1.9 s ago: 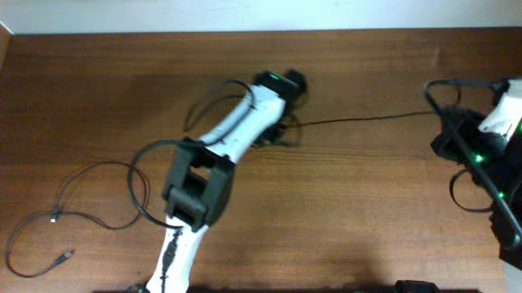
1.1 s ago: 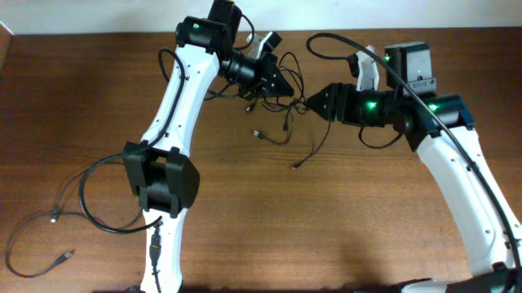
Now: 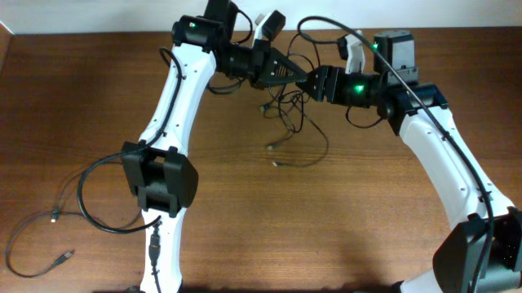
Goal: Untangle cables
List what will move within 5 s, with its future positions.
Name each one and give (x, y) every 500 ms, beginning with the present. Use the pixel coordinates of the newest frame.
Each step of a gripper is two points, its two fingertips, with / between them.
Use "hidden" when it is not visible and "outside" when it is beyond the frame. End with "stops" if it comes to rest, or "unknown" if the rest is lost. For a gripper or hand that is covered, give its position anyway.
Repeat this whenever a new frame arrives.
long black USB cable: (289, 104) (313, 117) (323, 124) (313, 118) (307, 117) (304, 117) (300, 118) (205, 101) (110, 85) (46, 74) (83, 111)
thin black USB cable: (298, 122) (320, 122) (329, 124) (319, 119) (314, 123) (310, 130) (307, 137) (327, 134) (347, 132) (362, 132) (361, 136)
robot's left gripper: (305, 72)/(305, 72) (272, 79)/(274, 77) (315, 91)/(342, 97) (308, 106)/(308, 106) (297, 69)/(297, 69) (307, 59)/(307, 59) (295, 80)/(295, 80) (309, 87)/(309, 87) (282, 89)/(282, 89) (16, 27)/(16, 27) (41, 39)/(41, 39)
robot's right gripper: (297, 83)/(314, 86) (377, 117)/(395, 125) (415, 131)/(435, 148) (409, 131)/(429, 148) (345, 117)/(367, 128) (370, 131)/(395, 146) (327, 123)/(332, 119) (303, 120)/(304, 114) (360, 127)/(360, 127) (419, 151)/(419, 151) (410, 170)/(410, 170)

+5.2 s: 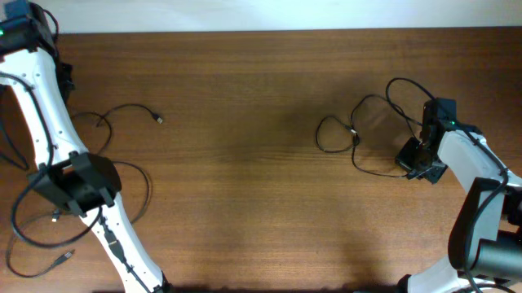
thin black USB cable: (360, 136) (352, 135) (339, 136) (338, 127) (317, 109) (229, 56) (213, 59) (200, 67) (189, 77) (178, 88) (175, 90)
robot's left gripper: (54, 100)/(55, 97) (136, 74)/(163, 51) (266, 90)/(305, 96) (338, 147)/(366, 170) (349, 155)/(349, 155) (173, 29)/(173, 29) (150, 24)/(188, 10) (215, 32)/(215, 32) (163, 89)/(163, 89) (118, 90)/(118, 90) (81, 215)/(120, 182)
robot's right gripper: (410, 170)/(410, 171) (384, 169)/(384, 169) (413, 122)/(442, 146) (449, 133)/(473, 166) (445, 141)/(468, 175) stops

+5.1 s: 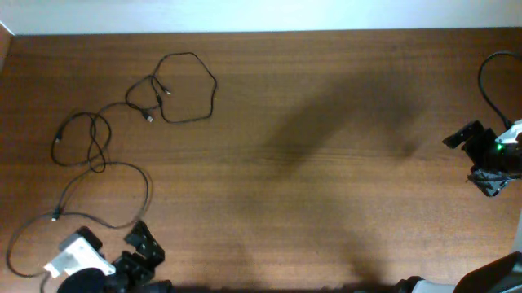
robot's left gripper: (102, 247)/(141, 216) (125, 203)/(160, 184) (141, 180)/(183, 176) stops
robot's right gripper: (445, 141)/(469, 176) (445, 142)/(469, 176) (445, 142)/(469, 176) (445, 142)/(469, 176) (410, 185)/(443, 206) (380, 183)/(409, 188) (384, 173)/(421, 179) (370, 178)/(413, 175) stops

